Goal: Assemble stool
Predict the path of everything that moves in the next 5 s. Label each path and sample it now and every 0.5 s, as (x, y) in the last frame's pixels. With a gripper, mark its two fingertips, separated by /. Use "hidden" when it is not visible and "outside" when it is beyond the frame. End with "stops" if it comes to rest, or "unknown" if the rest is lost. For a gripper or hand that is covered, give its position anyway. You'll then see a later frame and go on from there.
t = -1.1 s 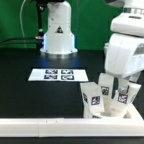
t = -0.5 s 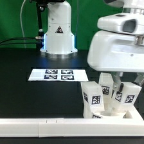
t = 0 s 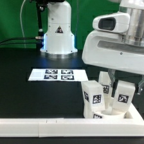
white stool leg: (123, 98) (117, 99) (118, 99) (116, 99) (115, 99) (115, 99) (115, 99) (115, 99) (115, 98) (116, 98) (117, 98)
white stool leg: (94, 97) (93, 99) (93, 98) (93, 98) (92, 99) (92, 99) (92, 99) (92, 99) (91, 98) (89, 98) (88, 97)
gripper: (117, 88)/(133, 92) (114, 90)/(125, 95) (118, 90)/(121, 95) (118, 88)/(122, 97) (113, 79)/(134, 86) (107, 78)/(138, 79) (108, 81)/(134, 78) (112, 84)/(129, 78) (111, 98)/(124, 90) (112, 95)/(122, 93) (110, 93)/(126, 94)

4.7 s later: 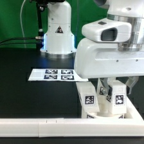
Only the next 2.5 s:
white stool leg: (117, 98) (117, 97) (122, 97) (123, 98) (125, 99) (125, 99)
white stool leg: (88, 98) (88, 96) (92, 96) (92, 98) (95, 100) (96, 100)
white stool leg: (105, 90) (107, 91) (106, 87) (104, 88) (103, 88) (103, 88)
round white stool seat: (103, 112) (104, 111) stops
gripper: (110, 94)/(124, 93) (110, 92)/(126, 95) (120, 89)/(129, 95) (124, 90)/(126, 97) (126, 91)/(124, 97) (126, 92)/(125, 98)

